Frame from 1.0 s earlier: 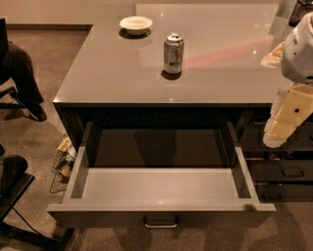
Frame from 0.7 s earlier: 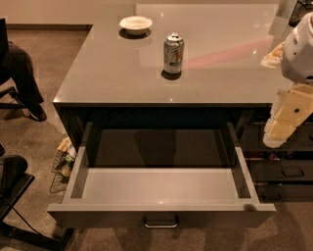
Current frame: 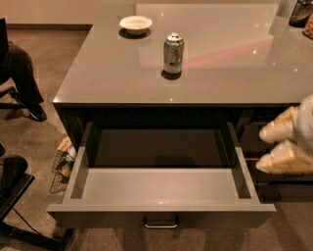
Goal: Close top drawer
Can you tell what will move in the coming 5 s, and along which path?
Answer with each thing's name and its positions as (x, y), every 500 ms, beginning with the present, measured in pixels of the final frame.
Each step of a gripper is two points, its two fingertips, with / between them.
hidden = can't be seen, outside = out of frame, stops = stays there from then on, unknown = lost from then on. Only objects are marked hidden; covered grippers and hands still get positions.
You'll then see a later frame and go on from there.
gray drawer with metal handle: (161, 172) (161, 172) (161, 172) (161, 172) (161, 172) (161, 170) (161, 165) (161, 155) (160, 138) (160, 133) (160, 120)
robot gripper with yellowish fingers: (261, 135)/(257, 166) (253, 181)/(252, 193) (249, 199)/(248, 205) (240, 209)/(239, 214) (223, 219)/(223, 224) (212, 221)/(212, 226) (204, 217)/(204, 221) (193, 201)/(193, 205) (187, 179)/(187, 183) (188, 173)/(187, 177) (191, 160)/(191, 164)

